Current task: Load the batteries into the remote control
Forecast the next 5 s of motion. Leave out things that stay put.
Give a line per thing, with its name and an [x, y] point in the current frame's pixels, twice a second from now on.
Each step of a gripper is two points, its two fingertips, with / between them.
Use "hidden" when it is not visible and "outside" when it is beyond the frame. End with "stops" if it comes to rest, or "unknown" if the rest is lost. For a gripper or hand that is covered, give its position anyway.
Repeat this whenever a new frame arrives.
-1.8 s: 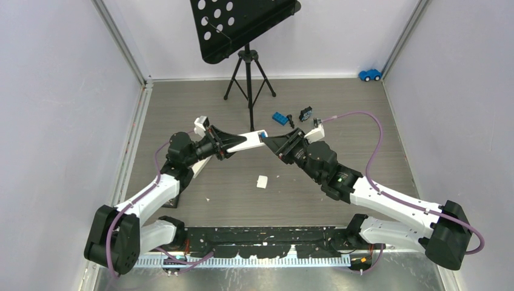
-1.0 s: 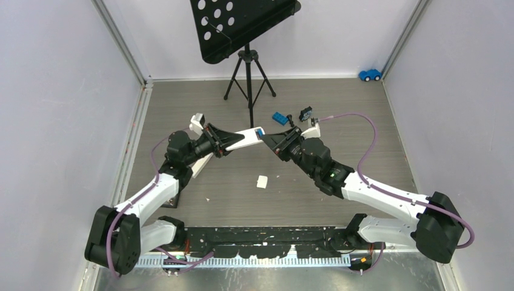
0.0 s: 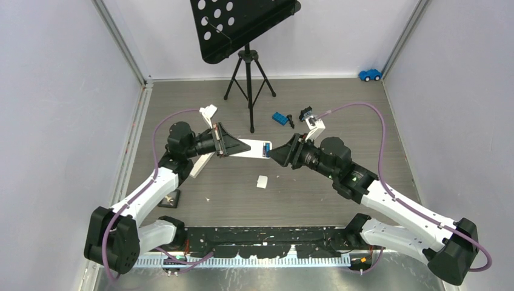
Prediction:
white remote with blue batteries: [252, 149] [251, 147] [249, 144] [250, 144] [253, 148] [252, 150] [238, 156] [227, 161] stops
robot's left gripper: [249, 147]/[250, 147] [249, 147]/[250, 147] [249, 144]/[249, 143] [250, 144]/[251, 143] [251, 149]/[252, 149] [251, 149]/[252, 149] [239, 155]/[242, 154] [228, 162]/[231, 161] stops
robot's right gripper: [268, 152]/[275, 151] [269, 154]/[270, 154] [265, 148]/[269, 148] [268, 146]/[271, 147] [273, 148]/[280, 148] [270, 151]/[273, 151] [263, 166]/[278, 163] [263, 188]/[277, 173] [261, 191]/[267, 171] [264, 192]/[269, 173] [261, 187]/[263, 175]

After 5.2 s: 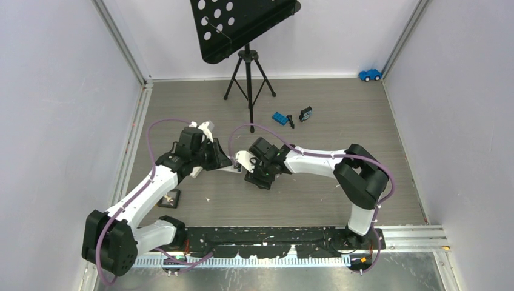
white remote with blue batteries: [226, 164] [241, 171] [255, 180] stops
small white battery cover: hidden hidden hidden hidden hidden [278, 196] [288, 205] stops
robot's left gripper: [228, 163]/[231, 162] [243, 171]/[246, 170] [251, 178]/[259, 176] [236, 176]/[256, 173] [234, 166]/[250, 163] [250, 173]/[261, 168] [244, 173]/[256, 170] [239, 175]/[252, 172] [235, 174]/[247, 172] stops
robot's right gripper: [261, 186]/[264, 174] [274, 188]/[278, 176] [276, 185]/[281, 173] [272, 186]/[277, 173] [269, 187]/[274, 174] [263, 182]/[267, 168] [271, 181]/[284, 173] [282, 189]/[301, 194] [280, 193]/[297, 207] [282, 194]/[295, 209] [282, 198]/[292, 210]

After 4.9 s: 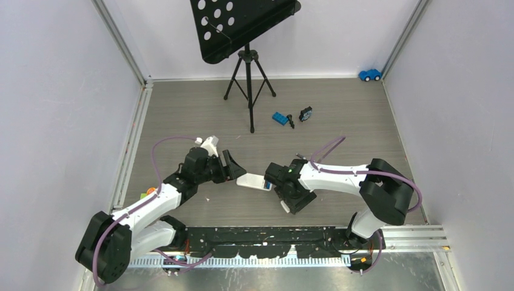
small white battery cover: [288, 205] [287, 204] [284, 192] hidden hidden hidden hidden [266, 156] [264, 153] [263, 152] [265, 157]
robot's left gripper: [233, 174]/[245, 171] [233, 174]/[245, 171] [234, 176]/[246, 173] [248, 174]/[259, 170] [255, 179]/[263, 174] [258, 179]/[260, 178] [263, 171]/[263, 171] [266, 154]/[266, 154] [264, 149]/[264, 149] [263, 148]/[263, 148] [257, 159]/[261, 152]
robot's right gripper: [282, 197]/[293, 211] [284, 199]/[292, 209] [279, 188]/[291, 192] [270, 184]/[282, 180] [262, 186]/[271, 177] [253, 185]/[261, 175] [251, 182]/[269, 169] [268, 164]/[278, 169] [270, 153]/[273, 157] [265, 149]/[266, 151] [269, 152]/[269, 153]

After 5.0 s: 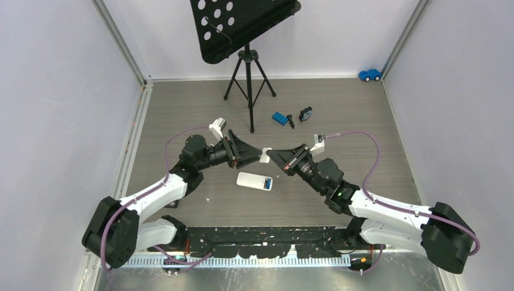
small white battery cover: [265, 155] [269, 176] [267, 182] stops
robot's left gripper: [259, 157]/[261, 151] [237, 175]/[249, 169] [231, 184]/[241, 180] [231, 184]/[241, 181] [231, 184]/[241, 181] [232, 183]/[243, 180] [231, 182]/[245, 178] [231, 181]/[245, 177] [234, 179]/[247, 175] stops
robot's right gripper: [268, 151]/[268, 151] [271, 170]/[272, 170] [269, 177]/[269, 178] [266, 176]/[266, 177] [266, 177]/[266, 177] [265, 176]/[267, 178] [268, 177]/[272, 180] [269, 178]/[277, 183] [271, 181]/[275, 183] stops

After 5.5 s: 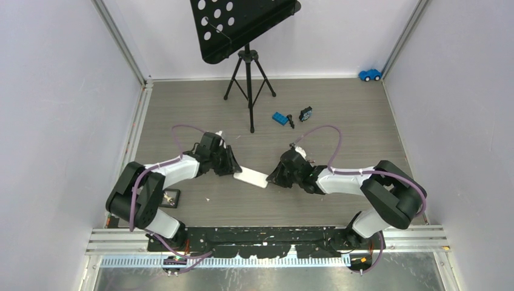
white remote with blue batteries: [251, 177] [251, 178] [251, 176] [251, 174] [251, 172] [284, 148] [335, 157] [338, 162] stops
small white battery cover: [263, 181] [260, 183] [260, 182] [260, 182] [259, 181] [285, 159] [332, 167] [335, 172] hidden hidden hidden
slim white remote: hidden [202, 162] [202, 162] [202, 162] [202, 162] [202, 162] [204, 163] [211, 165] [226, 158] [240, 152] [246, 146]
robot's left gripper: [237, 173]/[242, 171] [236, 168]/[246, 165] [214, 158]/[235, 151] [191, 164]/[213, 157] [189, 167]/[211, 161] [191, 167]/[213, 163] [198, 168]/[209, 166] [208, 169]/[214, 168] [228, 166]/[233, 163] [242, 160]/[246, 158] [249, 151]/[252, 150]
robot's right gripper: [267, 181]/[268, 181] [264, 180]/[267, 181] [253, 171]/[271, 165] [250, 187]/[265, 173] [251, 177]/[262, 169] [278, 151]/[292, 150] [330, 157]/[344, 163] [329, 162]/[346, 172] [299, 151]/[319, 156] [249, 169]/[266, 167] [245, 165]/[258, 165]

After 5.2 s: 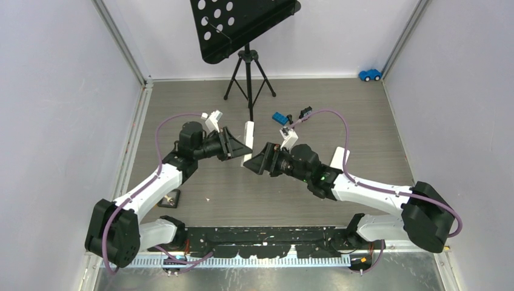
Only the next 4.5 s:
slim white remote: [248, 144] [240, 145] [245, 143] [245, 144] [251, 127] [254, 127] [253, 131] [251, 131] [256, 127] [258, 126]
robot's left gripper: [248, 151]/[251, 150] [240, 151]/[244, 149] [232, 149]/[246, 142] [242, 137]/[245, 138] [255, 135]/[251, 147] [258, 124]/[251, 135] [255, 121]/[248, 130] [254, 123]/[249, 128] [257, 119]/[255, 121] [257, 120]/[258, 119]
robot's right gripper: [244, 164]/[257, 164] [237, 157]/[245, 158] [244, 160]/[249, 160] [251, 160]/[253, 159] [259, 142]/[257, 144] [264, 142]/[260, 146] [265, 146]/[261, 150] [266, 146]/[261, 149] [263, 134]/[255, 144] [266, 139]/[273, 141]

